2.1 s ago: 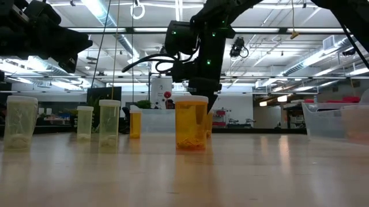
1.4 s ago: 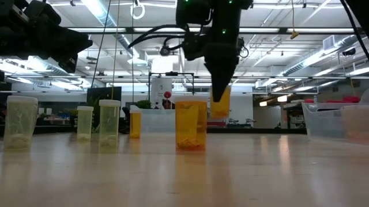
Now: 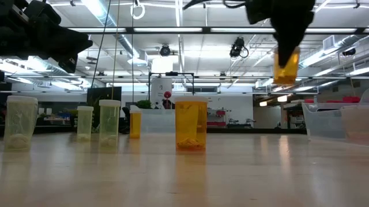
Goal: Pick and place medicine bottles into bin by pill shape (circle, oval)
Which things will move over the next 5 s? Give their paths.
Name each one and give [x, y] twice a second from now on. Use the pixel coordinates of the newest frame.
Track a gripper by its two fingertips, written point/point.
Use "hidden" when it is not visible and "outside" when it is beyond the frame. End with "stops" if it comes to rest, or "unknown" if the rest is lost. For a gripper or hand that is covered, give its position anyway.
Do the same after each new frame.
medium orange pill bottle: [286, 66] [336, 81] [362, 102] hidden hidden hidden hidden hidden hidden hidden hidden
robot's right gripper: [281, 66]/[282, 69] [338, 80]/[342, 83] outside outside outside outside [364, 111]/[368, 110] [333, 95]/[339, 96] [306, 88]/[314, 95] [263, 89]/[268, 95] [201, 78]/[205, 85]

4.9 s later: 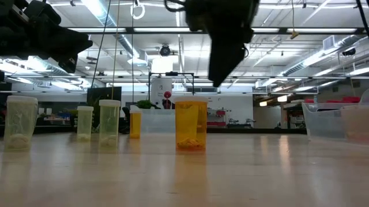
large orange pill bottle: [191, 123] [191, 123] [191, 123] [192, 123] [195, 123] [210, 116] [234, 90] [286, 77] [327, 83] [339, 102] [335, 115]
robot's right gripper: [212, 81]/[216, 87] [175, 79]/[176, 84] [170, 90]/[166, 93] [182, 105]/[178, 104] [187, 113]/[184, 112] [206, 106]/[203, 105] [228, 83]/[225, 82] [279, 70]/[278, 73] [320, 76]/[320, 79] [333, 92]/[332, 92] [326, 108]/[327, 106]

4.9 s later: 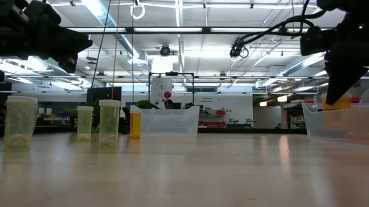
large orange pill bottle: [337, 113] [327, 121] stops
robot's right gripper: [329, 104]/[329, 103] [319, 113]/[322, 110] [318, 104]/[321, 101] [288, 83]/[292, 84] [249, 84]/[250, 83] [213, 87]/[214, 86] [171, 78]/[173, 78] [144, 86]/[146, 86] [129, 88]/[130, 88] [124, 108]/[126, 106] [130, 113]/[131, 111]

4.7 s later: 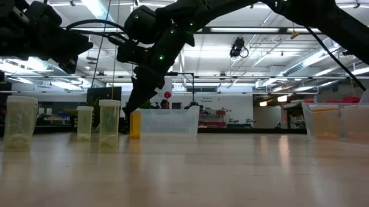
small orange pill bottle: [135, 124] [137, 124] [139, 123] [146, 115] [155, 101] [165, 105] [175, 115] [183, 123] stops
robot's right gripper: [126, 111]/[128, 109] [133, 117]/[134, 115] [133, 120]/[134, 119] [142, 108]/[142, 108] [153, 97]/[154, 97] [163, 101]/[165, 101] [179, 117]/[181, 117] [179, 117]/[182, 116] [177, 111]/[180, 111] [167, 99]/[169, 99] [153, 93]/[156, 93]

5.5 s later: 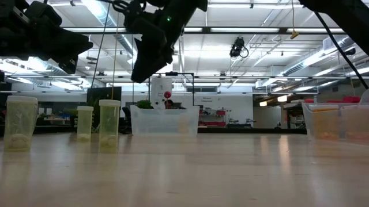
pale yellow pill bottle: [109, 124] [109, 124] [109, 124] [109, 124] [109, 124] [109, 124] [110, 124] [114, 123] [119, 123] stops
robot's right gripper: [134, 80]/[139, 82] [116, 63]/[123, 68] [100, 44]/[107, 53] [86, 64]/[97, 71] [95, 96]/[103, 96] [104, 113]/[110, 111] [105, 113]/[110, 111] [111, 115]/[115, 113] [118, 97]/[123, 97] [112, 93]/[119, 95] [101, 95]/[109, 99]

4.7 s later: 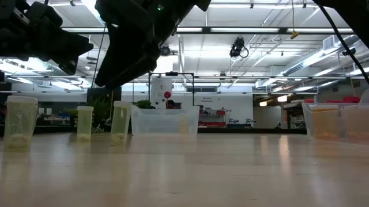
pale yellow pill bottle: [121, 123] [119, 123] [119, 123] [128, 113] [143, 100] [155, 98] [165, 99] [176, 100] [184, 117] [187, 123] [187, 123]
robot's right gripper: [101, 84]/[109, 89] [108, 111]/[116, 112] [112, 115]/[117, 115] [120, 105]/[123, 106] [138, 96]/[140, 96] [151, 84]/[153, 84] [162, 90]/[164, 91] [172, 96]/[176, 97] [179, 111]/[184, 111] [182, 115]/[187, 115] [181, 115]/[187, 115]

